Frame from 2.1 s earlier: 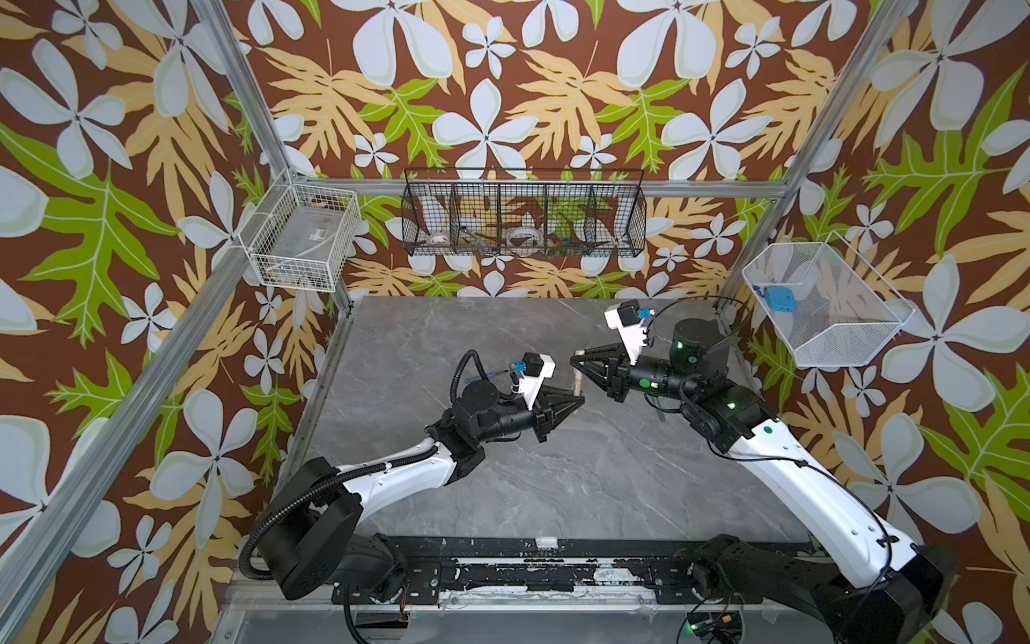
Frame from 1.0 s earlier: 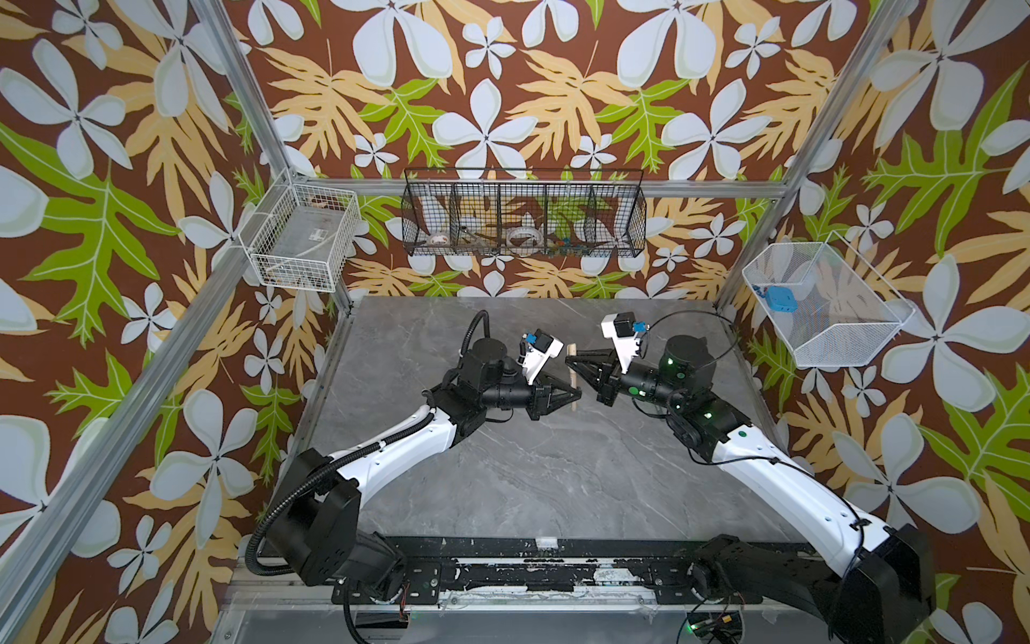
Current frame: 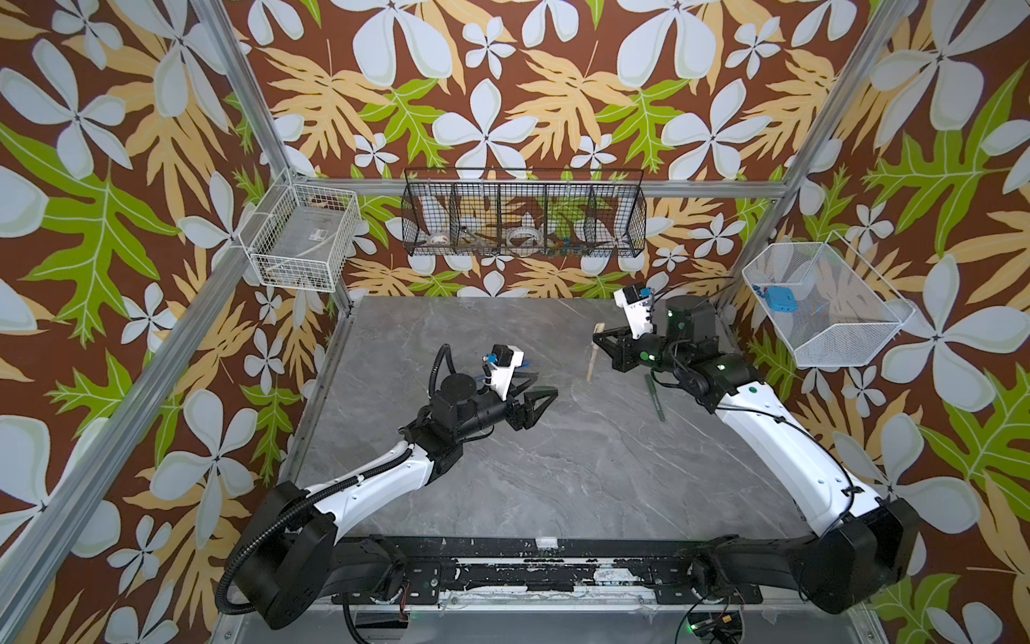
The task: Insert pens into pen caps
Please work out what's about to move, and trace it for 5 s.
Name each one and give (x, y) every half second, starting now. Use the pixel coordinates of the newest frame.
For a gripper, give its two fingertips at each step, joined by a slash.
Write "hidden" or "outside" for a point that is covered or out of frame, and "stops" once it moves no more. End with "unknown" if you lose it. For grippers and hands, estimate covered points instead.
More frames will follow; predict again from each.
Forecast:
beige pen: (592, 359) (627, 387) (635, 402) (636, 404) (636, 404) hidden hidden hidden hidden hidden hidden
beige pen cap: (597, 335) hidden hidden (628, 385) (628, 385) hidden hidden hidden hidden hidden hidden
robot's left gripper: (538, 377)/(557, 393) (500, 379)/(534, 395) (487, 386)/(524, 403) (479, 386)/(518, 402) (471, 376)/(511, 390) (480, 375)/(518, 387) (496, 379)/(523, 388) (491, 399)/(512, 407) (489, 403)/(508, 411) (488, 417)/(494, 419) (496, 412)/(501, 413)
robot's right gripper: (595, 337)/(596, 337) (622, 367)/(623, 367) (624, 382)/(626, 382) (623, 385)/(630, 385) (620, 363)/(631, 362) (572, 383)/(582, 381) (587, 399)/(599, 397) (587, 407)/(599, 406) stops

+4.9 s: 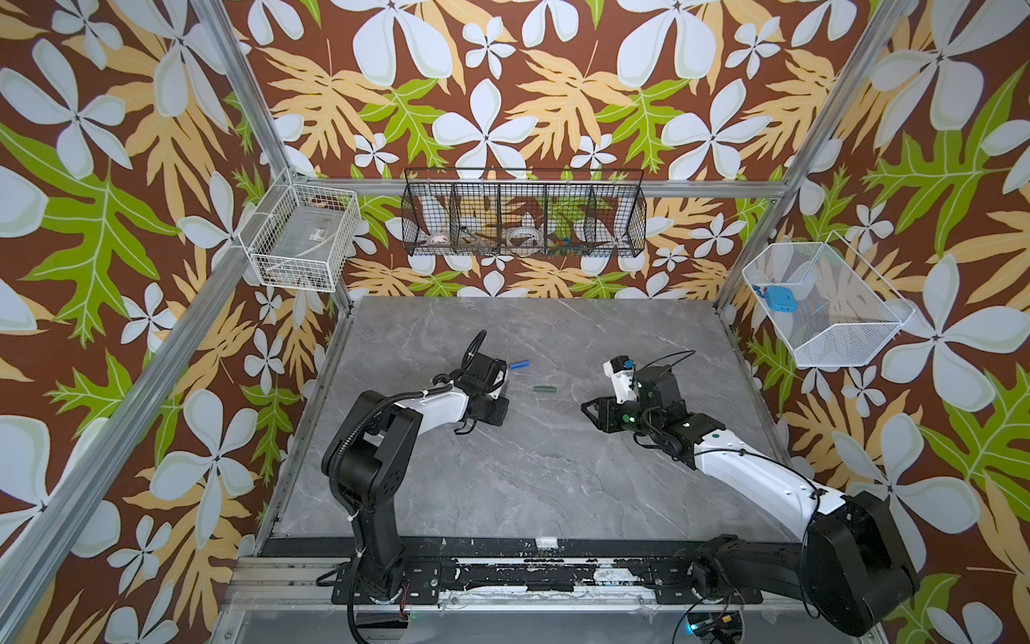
light green pen: (499, 399) (508, 403) (533, 413) (543, 415) (547, 414) (555, 415) (558, 415) (558, 414) (559, 411) (558, 406) (542, 398)
robot's left gripper: (495, 412)/(501, 414) (501, 415)/(504, 416) (529, 426)/(532, 427) (543, 428)/(546, 429) (543, 426)/(548, 428) (545, 424)/(555, 431) (554, 423)/(563, 432) (555, 419)/(564, 427) (557, 420)/(564, 425) (560, 420)/(563, 422) (548, 413)/(551, 416)
robot's right gripper: (582, 407)/(594, 406) (579, 409)/(591, 409) (552, 408)/(563, 410) (542, 401)/(552, 405) (545, 398)/(545, 399) (551, 386)/(552, 386) (552, 389)/(553, 389) (551, 393)/(552, 393) (548, 389)/(549, 389) (547, 390)/(548, 390) (563, 376)/(577, 372)

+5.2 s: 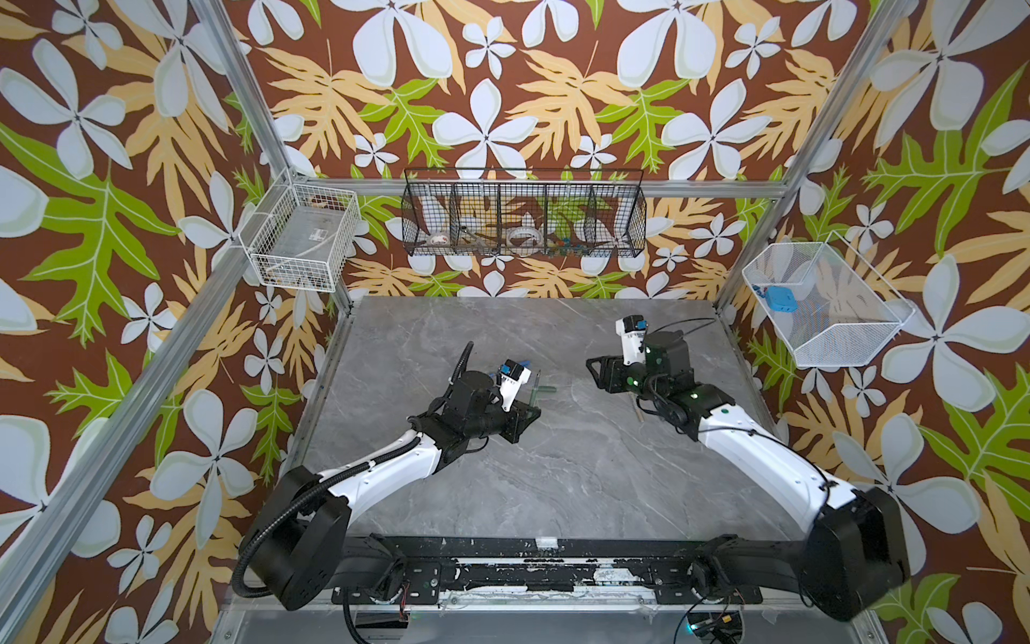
light green pen: (534, 394) (515, 391) (509, 391) stops
light green pen cap: (544, 390) (544, 390) (544, 390) (542, 394) (540, 399) (539, 402) (538, 404) (545, 410) (552, 417) stops
robot's left gripper: (536, 412)/(540, 414) (519, 407)/(523, 409) (514, 409)/(518, 411) stops
robot's right gripper: (586, 363)/(606, 362) (552, 371)/(569, 368) (530, 376)/(545, 370) (531, 394)/(546, 388) (533, 393)/(549, 388) (528, 396)/(544, 390) (511, 399)/(526, 394) (531, 425)/(544, 419) (537, 413)/(551, 405) (544, 420)/(556, 411) (547, 417)/(554, 412)

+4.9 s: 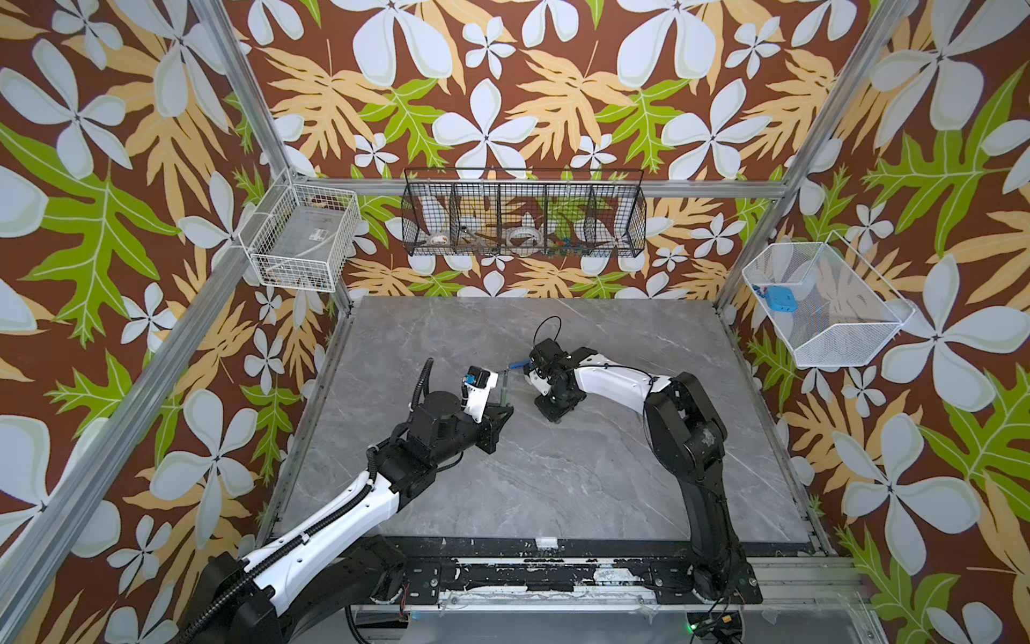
light green pen: (504, 393) (502, 391) (523, 390) (539, 386) (544, 402) stops
light green pen cap: (552, 417) hidden (570, 390) (576, 364) (570, 354) (555, 361) stops
robot's left gripper: (508, 408)/(512, 411) (506, 405)/(511, 407) (527, 405)/(531, 408) (543, 400)/(546, 403) (549, 414)/(553, 418) stops
robot's right gripper: (547, 418)/(555, 412) (557, 416)/(559, 415) (565, 387)/(567, 386) (573, 366)/(575, 365) (570, 352)/(571, 350) (556, 361)/(557, 359) stops

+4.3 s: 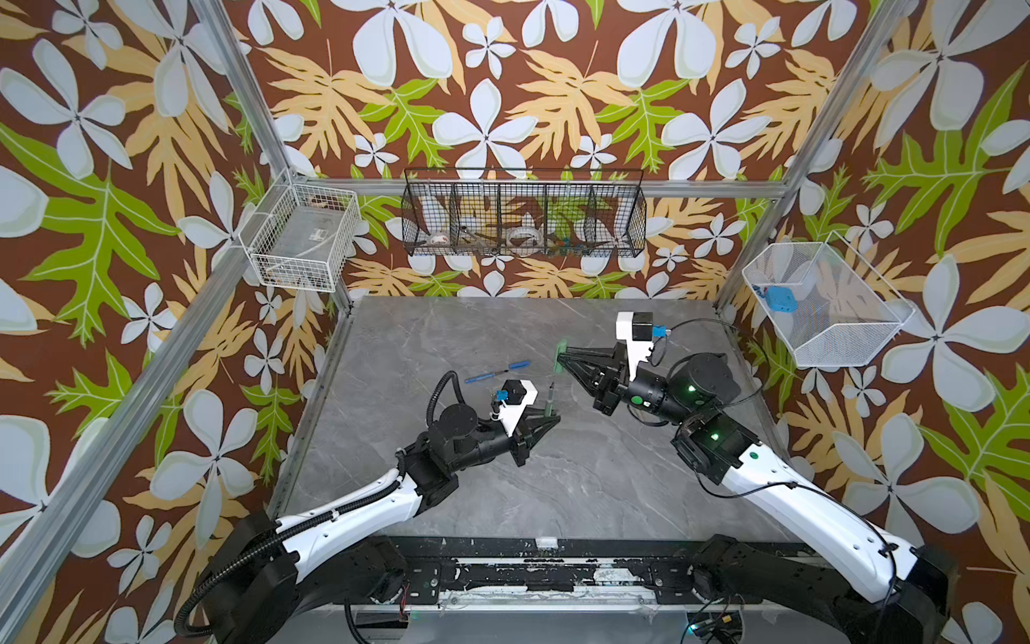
light green pen: (550, 401) (550, 400) (550, 400) (550, 399) (552, 400) (553, 401) (553, 400) (553, 399) (552, 398) (541, 410) (528, 411)
light green pen cap: (560, 356) (558, 361) (557, 367) (555, 372) (556, 369) (557, 365) (557, 364) (557, 365) (557, 365) (568, 350) (578, 409)
robot's left gripper: (556, 414)/(559, 418) (556, 414)/(560, 418) (557, 413)/(560, 417) (556, 412)/(559, 417) (557, 411)/(560, 415) (557, 411)/(560, 416) (558, 412)/(561, 417) (557, 411)/(560, 416) (557, 412)/(560, 416) (547, 423)/(551, 427) (533, 423)/(536, 427)
robot's right gripper: (560, 355)/(561, 353) (556, 367)/(557, 365) (556, 370)/(557, 368) (555, 372)/(556, 370) (555, 358)/(555, 356) (552, 362)/(553, 360) (557, 364)/(558, 362) (555, 368)/(556, 367) (558, 369)/(559, 367) (569, 343)/(570, 342) (578, 412)/(580, 411)

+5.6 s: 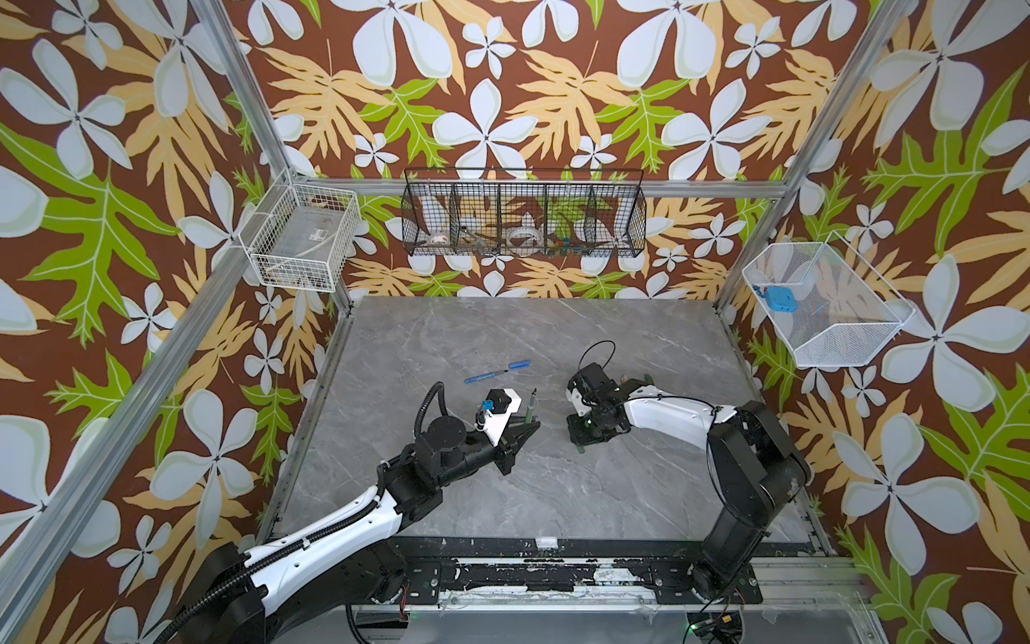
light green pen cap: (579, 443) (573, 444) (573, 444) (575, 444) (577, 443) (575, 412) (577, 371) (570, 353) (564, 358) (559, 367) (554, 375)
robot's right gripper: (572, 440)/(579, 438) (568, 435)/(582, 429) (566, 447)/(579, 440) (571, 450)/(580, 444) (575, 443)/(578, 441) (574, 417)/(576, 416) (577, 372)/(578, 371) (568, 351)/(570, 349) (552, 358)/(553, 356) (553, 371)/(554, 368) (552, 376)/(553, 374)

